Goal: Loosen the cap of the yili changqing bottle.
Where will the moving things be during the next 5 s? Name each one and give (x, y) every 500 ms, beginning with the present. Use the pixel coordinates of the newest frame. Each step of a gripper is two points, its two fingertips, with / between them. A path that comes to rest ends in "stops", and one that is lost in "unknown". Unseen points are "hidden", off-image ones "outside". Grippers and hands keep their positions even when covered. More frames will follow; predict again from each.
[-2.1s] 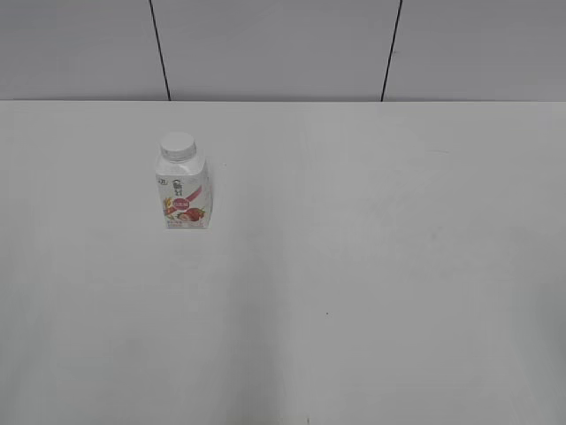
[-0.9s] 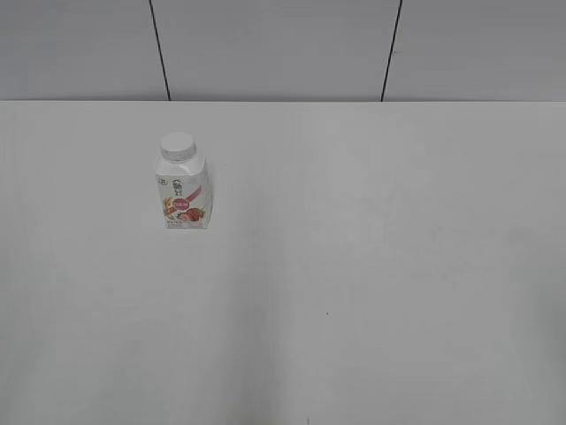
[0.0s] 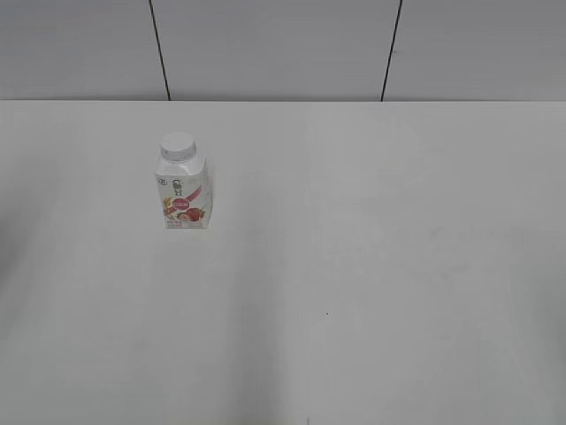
robot's left gripper: outside outside (18, 146)/(38, 150) (14, 134)/(29, 142) (19, 130)/(39, 139) (74, 157)/(87, 177) (97, 154)/(100, 182) (139, 174)/(140, 198) (143, 172)/(144, 196) (162, 178)/(161, 200) (161, 176)/(162, 196)

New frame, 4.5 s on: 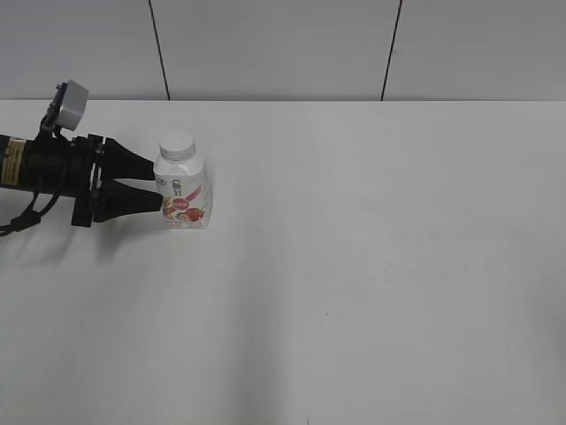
white yogurt bottle with cap: (184, 183) (184, 183) (184, 183) (184, 183) (184, 183) (184, 183) (184, 183) (184, 182) (185, 180) (207, 182) (245, 185)
robot's left gripper: (161, 177)/(161, 200) (161, 176)/(162, 196) (162, 174)/(163, 194) (164, 178)/(166, 198) (162, 173)/(164, 203) (169, 180)/(172, 209) (197, 184)/(200, 212) (207, 184)/(209, 210) (207, 186)/(209, 206) (238, 186)/(242, 204) (287, 183)/(292, 205)

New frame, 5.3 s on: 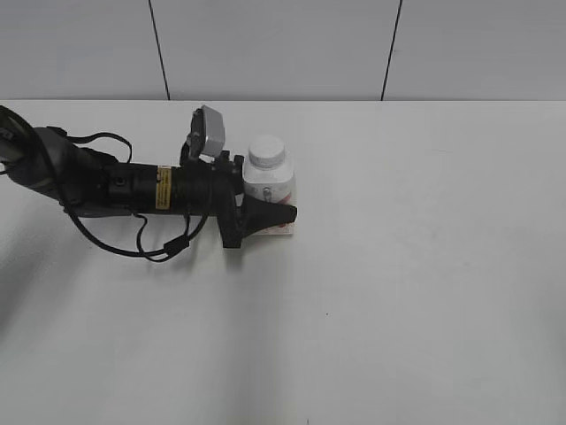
white yogurt bottle with cap: (269, 187) (276, 194) (284, 201) (288, 204) (288, 202) (288, 200) (292, 200) (297, 201) stops
robot's left gripper: (289, 187)/(295, 209) (307, 205)/(313, 229) (307, 205)/(313, 228) (307, 205)/(313, 228) (307, 200)/(313, 223) (306, 199)/(313, 222) (305, 198)/(312, 221) (309, 199)/(317, 222) (315, 202)/(323, 225) stops
robot's right gripper: outside outside outside outside outside (524, 144)/outside (408, 101)/(456, 121) (331, 127)/(381, 137) (290, 152)/(337, 160) (287, 152)/(333, 160) (278, 154)/(323, 161)

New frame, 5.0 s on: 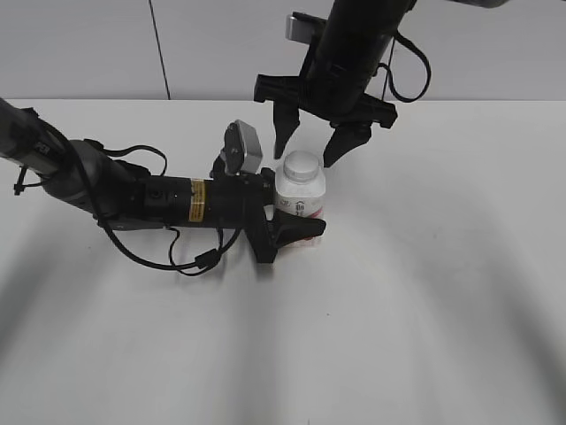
robot's right gripper: (280, 155)/(323, 162) (284, 167)/(326, 172) (287, 166)/(320, 171) (288, 169)/(319, 168) (294, 175)/(315, 162) (301, 180)/(309, 160) (303, 180)/(308, 159) (302, 184)/(307, 158) (295, 177)/(308, 150) (290, 156)/(324, 144) (280, 151)/(322, 151)

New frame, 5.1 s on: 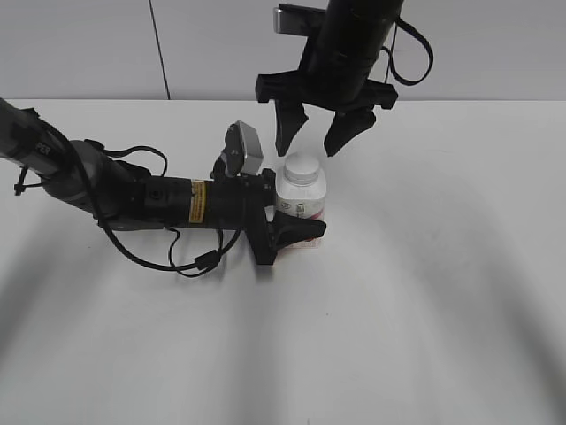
robot's right gripper: (282, 151)/(325, 151) (280, 171)/(322, 171) (281, 170)/(320, 171) (282, 170)/(319, 171) (281, 170)/(319, 171) (277, 164)/(319, 166) (277, 173)/(319, 175) (277, 164)/(320, 167) (281, 164)/(324, 166) stops

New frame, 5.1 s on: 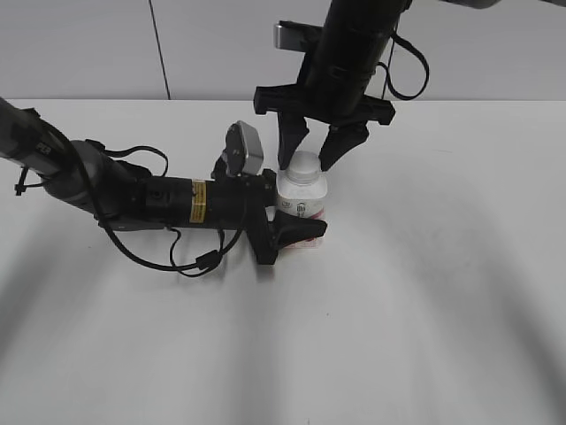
robot's right gripper: (284, 164)/(320, 166) (283, 164)/(319, 166) (282, 168)/(320, 170) (287, 169)/(319, 169) (295, 177)/(312, 161) (302, 179)/(305, 157) (304, 179)/(303, 157) (304, 179)/(303, 157) (304, 183)/(303, 151) (299, 160)/(308, 130) (295, 139)/(332, 127)

